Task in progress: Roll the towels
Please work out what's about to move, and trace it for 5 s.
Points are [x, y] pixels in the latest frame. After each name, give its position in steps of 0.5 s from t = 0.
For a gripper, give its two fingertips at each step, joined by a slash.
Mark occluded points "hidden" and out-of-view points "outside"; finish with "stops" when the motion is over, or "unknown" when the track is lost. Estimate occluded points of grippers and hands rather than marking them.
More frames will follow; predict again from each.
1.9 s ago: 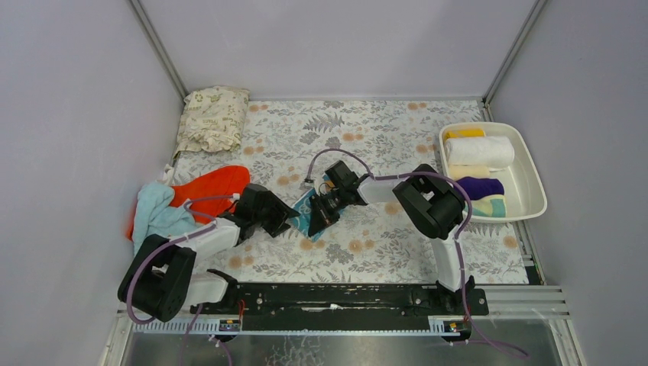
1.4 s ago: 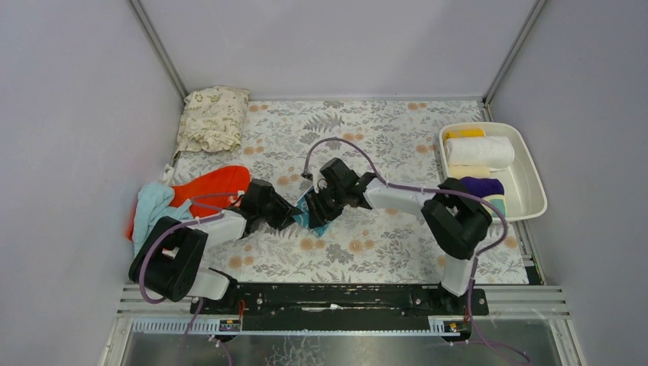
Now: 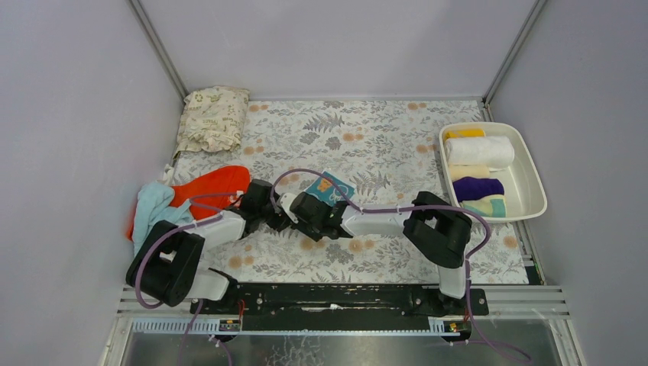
teal patterned towel: [323, 199] [317, 208] [312, 212] [312, 211] [314, 210] [317, 209] [319, 207] [317, 210] [313, 217] stops
robot's left gripper: [293, 220]/[299, 211] [268, 237]/[285, 217] [276, 237]/[293, 217] [288, 220]/[293, 215] [289, 219]/[291, 216] [290, 220]/[292, 218] [290, 220]/[293, 218] [285, 223]/[295, 216] [268, 231]/[288, 213] [279, 234]/[297, 216] [293, 223]/[299, 217]
robot's right gripper: [310, 231]/[310, 230] [304, 234]/[304, 234] [308, 235]/[308, 235] [309, 234]/[309, 235] [307, 232]/[314, 228] [300, 247]/[307, 235] [302, 244]/[309, 232] [306, 236]/[306, 236] [303, 233]/[303, 233] [310, 231]/[310, 231] [315, 231]/[316, 232]

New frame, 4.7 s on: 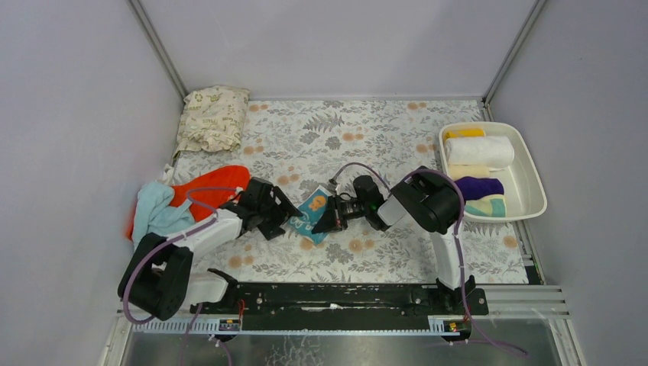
robot's left gripper: [284, 230]/[301, 214] [294, 222]/[300, 218] [294, 222]/[300, 218] [294, 223]/[300, 219] [293, 223]/[301, 218] [278, 224]/[298, 208] [278, 232]/[297, 214] [289, 227]/[302, 216] [295, 221]/[303, 214] stops
robot's right gripper: [313, 232]/[313, 232] [318, 227]/[321, 227] [303, 238]/[312, 226] [311, 244]/[318, 231] [316, 236]/[317, 234] [308, 235]/[308, 235] [312, 233]/[312, 233] [316, 231]/[316, 231] [316, 232]/[326, 223] [311, 242]/[319, 225] [316, 236]/[319, 230]

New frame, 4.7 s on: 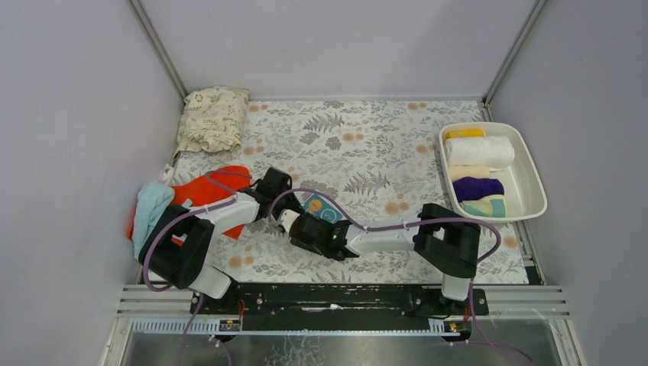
teal patterned towel: [320, 213] [318, 214] [307, 224] [309, 228] [313, 232] [317, 232] [316, 228] hidden [315, 237] stops
robot's left gripper: [296, 220]/[305, 214] [287, 223]/[304, 210] [270, 227]/[291, 208] [282, 230]/[301, 213] [299, 224]/[306, 220] [301, 223]/[307, 219] [301, 224]/[308, 219] [289, 229]/[309, 216] [293, 233]/[311, 220] [304, 228]/[313, 221] [304, 225]/[321, 213]
robot's right gripper: [315, 240]/[321, 227] [314, 236]/[316, 232] [309, 237]/[311, 236] [314, 239]/[315, 239] [317, 238]/[321, 239] [305, 239]/[318, 226] [314, 245]/[321, 237] stops

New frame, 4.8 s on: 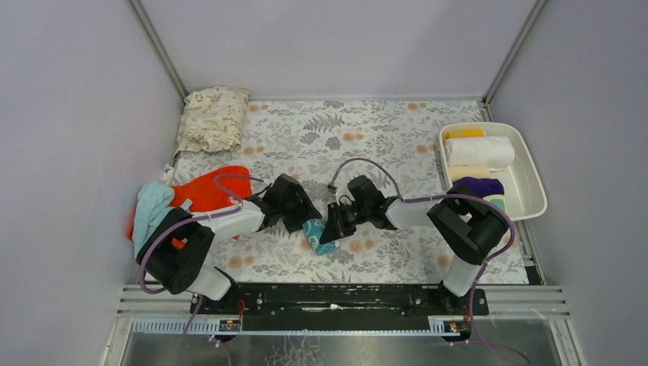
teal patterned towel: [319, 236] [321, 235] [323, 234] [321, 234] hidden hidden hidden hidden [469, 144] hidden hidden
robot's left gripper: [306, 224]/[319, 215] [303, 227]/[320, 215] [311, 224]/[317, 220] [308, 226]/[314, 221] [306, 227]/[313, 222] [304, 228]/[313, 222] [295, 224]/[314, 211] [254, 171]/[276, 155] [238, 162]/[267, 150] [243, 165]/[274, 156] [248, 169]/[278, 160]
robot's right gripper: [322, 241]/[323, 240] [326, 240]/[327, 240] [330, 236]/[332, 236] [319, 232]/[335, 220] [310, 246]/[324, 228] [312, 244]/[322, 230] [319, 243]/[326, 236] [357, 215]/[364, 210] [448, 166]/[458, 162] [513, 170]/[523, 167] [518, 178]/[527, 174]

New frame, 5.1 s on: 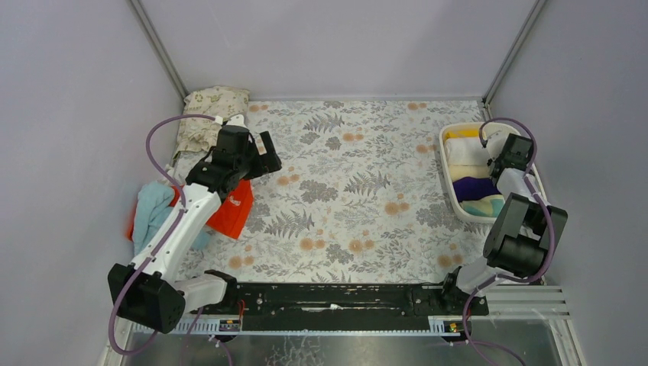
robot's left gripper: [248, 169]/[278, 160] [248, 170]/[277, 161] [248, 171]/[277, 161] [248, 172]/[277, 162] [247, 172]/[276, 162] [244, 173]/[272, 162] [244, 173]/[272, 162] [243, 171]/[271, 160] [233, 173]/[260, 159] [214, 197]/[238, 179] [224, 195]/[235, 186]
robot's right gripper: [517, 182]/[526, 178] [507, 199]/[516, 196] [503, 199]/[512, 196] [504, 199]/[519, 194] [503, 200]/[521, 194] [504, 201]/[521, 195] [502, 201]/[530, 191] [506, 188]/[538, 180] [469, 134]/[503, 137] [428, 154]/[455, 159] [413, 159]/[440, 161]

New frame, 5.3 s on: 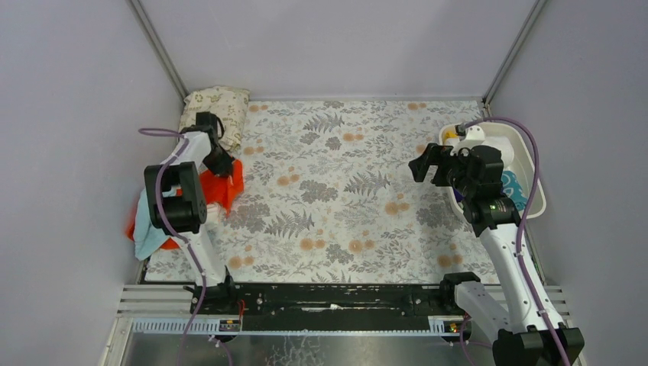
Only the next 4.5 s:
red-orange towel: [200, 198] [201, 98] [234, 114] [325, 185] [341, 191] [358, 197] [337, 203] stops
light blue towel: [158, 221] [200, 192] [209, 190] [205, 189] [205, 189] [205, 189] [205, 189] [212, 192] stops
crumpled white towel: hidden [198, 208] [186, 208] [164, 200] stops
robot's left gripper: [227, 175]/[228, 174] [155, 45]/[156, 43] [249, 65]/[251, 64] [350, 158]/[373, 160] [293, 200]/[315, 195] [291, 214]/[308, 208] [262, 217]/[284, 206] [250, 173]/[275, 168] [247, 173]/[270, 172] [247, 172]/[270, 171]
robot's right gripper: [410, 162]/[437, 163] [408, 167]/[435, 166] [407, 167]/[434, 166] [408, 169]/[435, 168] [404, 179]/[431, 181] [393, 199]/[419, 202] [387, 183]/[412, 183] [396, 168]/[413, 162] [404, 177]/[414, 172] [404, 179]/[412, 175]

